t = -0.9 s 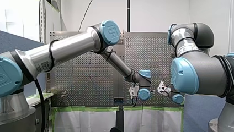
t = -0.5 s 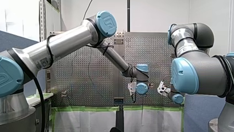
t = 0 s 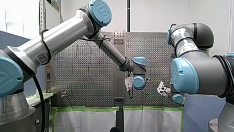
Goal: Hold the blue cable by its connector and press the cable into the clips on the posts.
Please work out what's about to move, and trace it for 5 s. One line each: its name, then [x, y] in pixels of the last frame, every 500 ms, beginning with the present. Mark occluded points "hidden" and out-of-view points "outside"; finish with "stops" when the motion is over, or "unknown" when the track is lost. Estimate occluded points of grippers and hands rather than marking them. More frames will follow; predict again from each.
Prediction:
thin blue cable: [97, 85] [96, 85] [98, 85] [100, 84] [102, 80] [101, 77] [100, 74] stops
robot's left gripper: [143, 78] [140, 74] [136, 69] [132, 66] [128, 60] [123, 61] [118, 66] [113, 74] stops
robot's right gripper: [163, 89] [163, 89] [164, 87] [165, 79] [165, 77] [165, 77] [164, 76] stops

